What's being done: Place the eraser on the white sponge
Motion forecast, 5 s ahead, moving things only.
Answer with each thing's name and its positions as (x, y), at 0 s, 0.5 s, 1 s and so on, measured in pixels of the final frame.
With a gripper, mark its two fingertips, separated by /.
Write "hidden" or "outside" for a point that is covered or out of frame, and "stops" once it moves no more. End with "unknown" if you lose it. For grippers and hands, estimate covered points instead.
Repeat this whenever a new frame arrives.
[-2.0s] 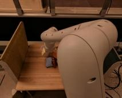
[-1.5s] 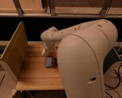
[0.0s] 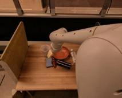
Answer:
robot's right gripper: (49, 58)/(59, 52) (52, 59)/(61, 53) (58, 62)/(68, 57) (62, 66)/(72, 62) (62, 66)/(72, 62) (62, 67)/(71, 61) (62, 67)/(71, 62) (65, 66)/(74, 60) (62, 66)/(70, 59) (60, 68)/(68, 62) (61, 68)/(66, 64)

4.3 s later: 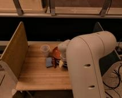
black eraser with white stripes: (64, 64) (64, 64) (64, 65) (64, 65) (59, 62) (54, 63) (50, 63) hidden hidden hidden hidden
robot's right gripper: (61, 67)/(68, 61) (60, 69)/(67, 63) (63, 67)/(65, 65) (65, 66)/(65, 65) (61, 63)/(61, 63) (56, 63)/(56, 62) (52, 61)/(52, 61) (50, 60)/(50, 60) (49, 60)/(50, 59) (48, 61)/(51, 57) (46, 63)/(52, 55)

